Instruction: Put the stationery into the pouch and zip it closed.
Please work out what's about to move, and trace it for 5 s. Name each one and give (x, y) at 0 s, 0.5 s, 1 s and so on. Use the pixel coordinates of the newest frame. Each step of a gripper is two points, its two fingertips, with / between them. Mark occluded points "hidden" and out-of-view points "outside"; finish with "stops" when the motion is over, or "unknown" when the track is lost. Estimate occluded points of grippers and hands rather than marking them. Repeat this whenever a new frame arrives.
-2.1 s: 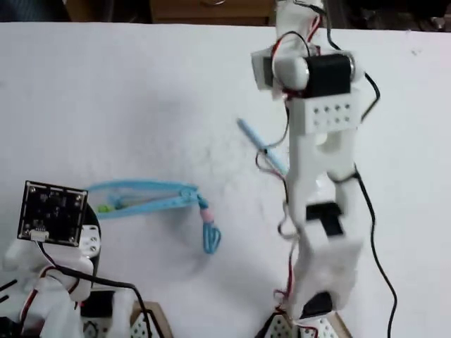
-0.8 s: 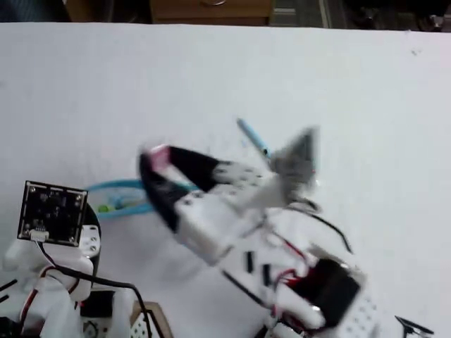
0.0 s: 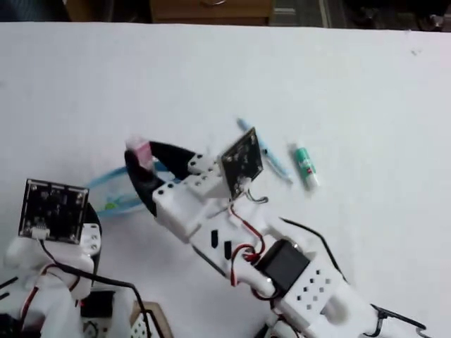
pink eraser: (140, 153) (146, 163) hidden hidden hidden hidden hidden hidden hidden hidden hidden
light blue pen: (265, 151) (265, 151) (265, 151) (265, 151) (265, 151) (265, 150) (268, 148) (277, 146) (276, 159) (197, 132) (158, 124)
right gripper: (128, 149)/(149, 142) (132, 163)/(164, 135) (146, 129)/(204, 94) (206, 137)/(247, 115) (254, 145)/(279, 135) (257, 148)/(270, 143) (262, 144)/(270, 140) (271, 141)/(280, 137) (268, 151)/(280, 149) (192, 124)/(211, 120) (151, 114)/(168, 109)

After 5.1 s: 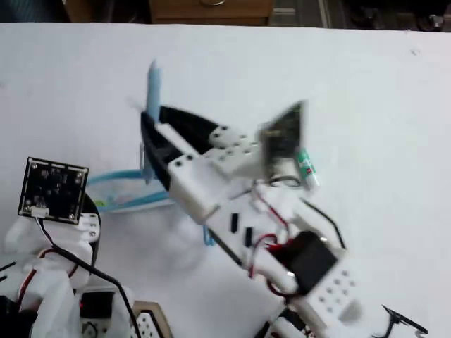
light blue pen: (150, 123) (147, 135) hidden hidden hidden hidden hidden hidden hidden hidden hidden
green and white glue stick: (306, 167) (306, 167) (306, 167) (306, 167) (306, 167) (309, 157) (312, 147) (315, 137) (248, 138) (180, 138) (126, 161)
right gripper: (143, 112)/(160, 107) (139, 129)/(154, 123) (133, 162)/(151, 142) (215, 99)/(266, 79) (297, 162)/(328, 154) (300, 148)/(326, 142) (303, 135)/(323, 130) (307, 121)/(321, 118) (237, 121)/(259, 113) (167, 121)/(197, 109) (104, 154)/(129, 135)

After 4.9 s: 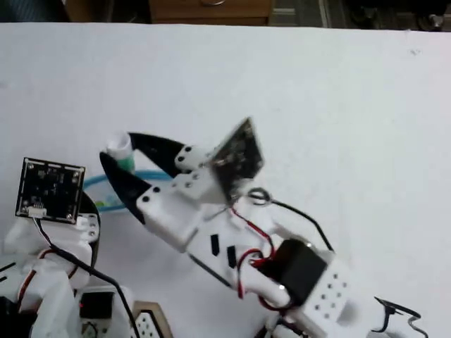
clear pouch with blue zipper: (141, 192) (140, 186) (141, 190) (141, 190) (141, 190) (141, 190) (141, 190) (140, 188) (140, 187) (140, 186) (141, 180)
green and white glue stick: (125, 160) (133, 165) hidden (133, 196) (134, 196) (134, 196) (134, 196) (134, 194) (135, 194) (135, 193) hidden
left gripper: (76, 188)/(82, 190) (76, 188)/(82, 190) (76, 188)/(82, 190) (76, 188)/(82, 190) (76, 188)/(82, 190) (76, 188)/(82, 190) (76, 187)/(82, 189) (76, 183)/(82, 185) (75, 182)/(82, 184) (75, 182)/(82, 184) (75, 171)/(82, 173)
right gripper: (101, 152)/(129, 133) (112, 161)/(131, 142) (133, 185)/(175, 138) (194, 179)/(212, 162) (226, 222)/(242, 209) (216, 219)/(231, 209) (217, 212)/(237, 204) (212, 199)/(230, 195) (215, 192)/(228, 187) (240, 181)/(247, 176) (256, 143)/(261, 138)

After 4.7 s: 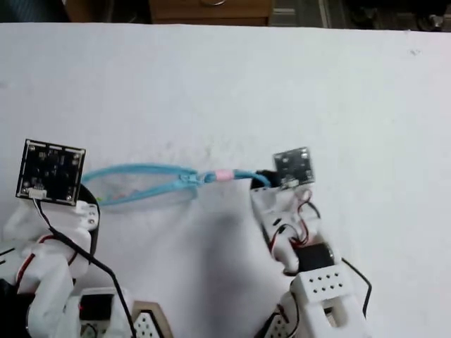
clear pouch with blue zipper: (140, 185) (141, 177) (149, 171) (181, 170) (200, 164) (198, 149) (197, 134) (186, 161) (179, 183) (186, 155) (184, 144)
pink eraser: (121, 196) hidden hidden hidden (192, 195) hidden hidden hidden (180, 214) (188, 182) (182, 172)
light blue pen: hidden hidden hidden hidden (215, 187) hidden hidden hidden (189, 215) hidden hidden
green and white glue stick: (135, 193) hidden hidden hidden hidden hidden hidden hidden hidden (194, 151) (188, 153)
marker with lime green cap: (118, 199) hidden hidden hidden (173, 189) (174, 180) (176, 170) (163, 190) (159, 204) (183, 182) (180, 173)
left gripper: (75, 182)/(82, 184) (75, 163)/(82, 165) (81, 148)/(87, 149) (108, 146)/(114, 146) (125, 143)/(131, 143) (125, 140)/(131, 141) (126, 137)/(132, 139) (108, 107)/(118, 108) (70, 91)/(86, 88) (20, 119)/(45, 112) (0, 132)/(31, 125)
right gripper: (254, 175)/(259, 170) (257, 121)/(262, 117) (259, 71)/(265, 67) (256, 36)/(266, 31) (255, 15)/(266, 8) outside outside outside (168, 0)/(178, 0) outside outside

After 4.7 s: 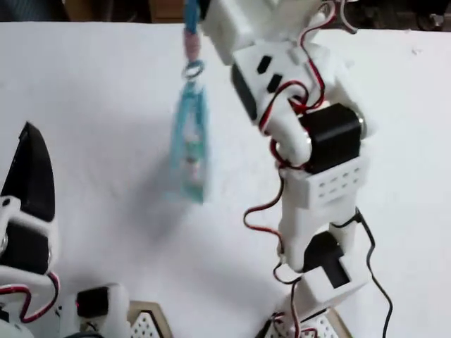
clear pouch with blue zipper: (189, 144) (181, 144) (173, 143) (167, 144) (165, 147) (163, 151) (155, 166) (145, 185) (136, 204) (138, 206) (143, 204)
pink eraser: (192, 169) (175, 174) (159, 179) (149, 183) (149, 185) (149, 188) hidden hidden hidden hidden hidden
green and white glue stick: (194, 151) (185, 154) (175, 157) (169, 160) (168, 163) (166, 166) hidden hidden hidden hidden hidden
marker with lime green cap: (193, 173) (171, 173) (148, 173) (134, 175) (132, 179) (130, 183) hidden hidden hidden hidden (127, 199)
left gripper: (0, 130)/(28, 122) (0, 134)/(33, 126) (0, 137)/(37, 131) (11, 134)/(49, 128) (39, 120)/(72, 114) (67, 106)/(95, 100) (76, 102)/(102, 99) (80, 101)/(103, 102) (84, 100)/(105, 105) (58, 149)/(94, 150) (25, 212)/(80, 206)
right gripper: outside outside outside outside outside (180, 7)/(189, 1) (157, 22)/(165, 15) (128, 40)/(136, 33) (99, 58)/(107, 51) (93, 60)/(100, 53) (92, 58)/(99, 52)

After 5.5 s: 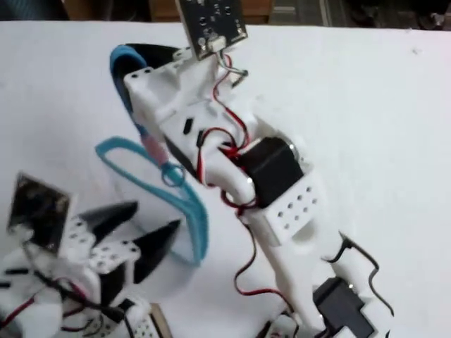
clear pouch with blue zipper: (155, 201) (162, 195) (136, 166) (170, 148) (174, 173) (176, 156) (172, 152) (157, 174) (153, 186) (159, 188) (169, 188)
pink eraser: hidden hidden hidden hidden hidden (203, 171) (200, 178) (192, 189) (192, 193) (196, 194) (198, 197)
light blue pen: hidden hidden hidden hidden hidden (176, 161) (169, 166) (158, 190) (155, 203) hidden hidden
green and white glue stick: hidden hidden hidden hidden hidden (192, 154) (189, 162) (177, 180) (174, 189) (180, 191) (184, 192)
marker with lime green cap: hidden hidden hidden hidden hidden (209, 151) (206, 161) (195, 173) (194, 176) (201, 178) (200, 177)
left gripper: (137, 204)/(180, 220) (138, 185)/(180, 192) (110, 173)/(155, 173) (104, 142)/(143, 137) (97, 143)/(133, 139) (72, 163)/(117, 164) (65, 166)/(115, 165) (68, 171)/(119, 168) (69, 179)/(121, 178) (95, 181)/(145, 186) (129, 183)/(150, 189)
right gripper: (118, 49)/(127, 44) (118, 50)/(127, 45) (134, 8)/(143, 8) (143, 0)/(153, 0) (170, 0)/(179, 0) (176, 0)/(185, 0) (161, 22)/(169, 18) (162, 43)/(171, 37) (183, 57)/(192, 51) (207, 60)/(216, 54) (228, 54)/(237, 48)

